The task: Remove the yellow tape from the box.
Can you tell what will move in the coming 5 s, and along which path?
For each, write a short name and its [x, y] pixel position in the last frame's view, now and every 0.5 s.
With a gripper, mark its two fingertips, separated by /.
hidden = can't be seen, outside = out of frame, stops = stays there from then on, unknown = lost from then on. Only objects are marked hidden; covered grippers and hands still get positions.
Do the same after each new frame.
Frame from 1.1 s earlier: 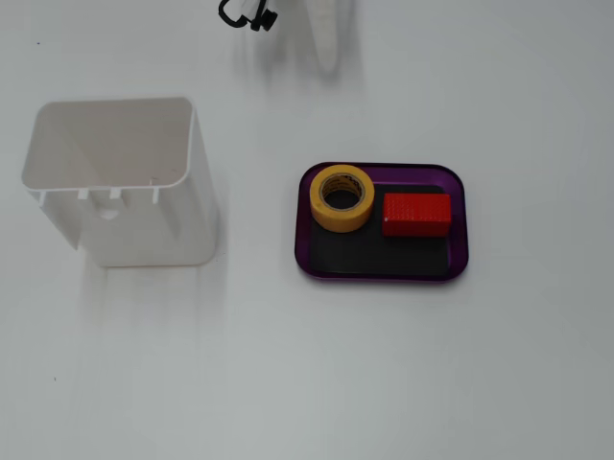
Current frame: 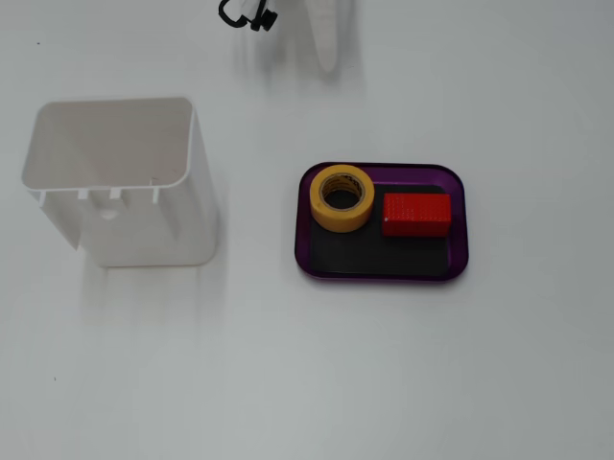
white robot gripper: [328, 70]/[326, 64] [328, 70]/[326, 64] [328, 70]/[326, 64] outside outside outside [350, 190]/[345, 159] [347, 190]/[343, 162] [342, 190]/[340, 166] [340, 192]/[339, 170] [340, 196]/[339, 177]

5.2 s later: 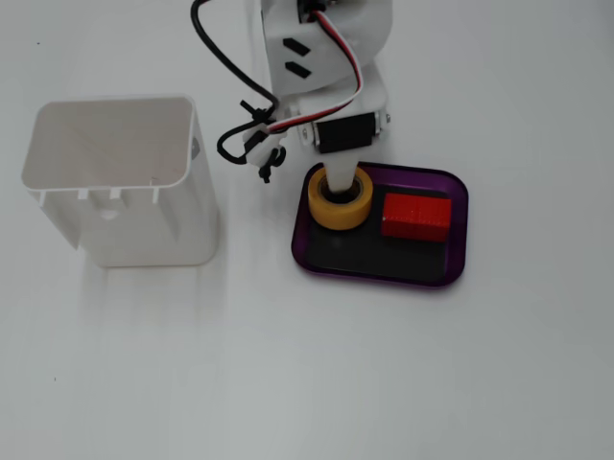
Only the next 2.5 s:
yellow tape roll: [340, 196] [336, 138] [332, 80] [347, 103] [353, 113] [353, 113]
white robot gripper: [341, 197]/[339, 179] [336, 139]/[335, 122] [332, 80]/[331, 65] [348, 96]/[345, 80] outside [340, 77]/[338, 70]

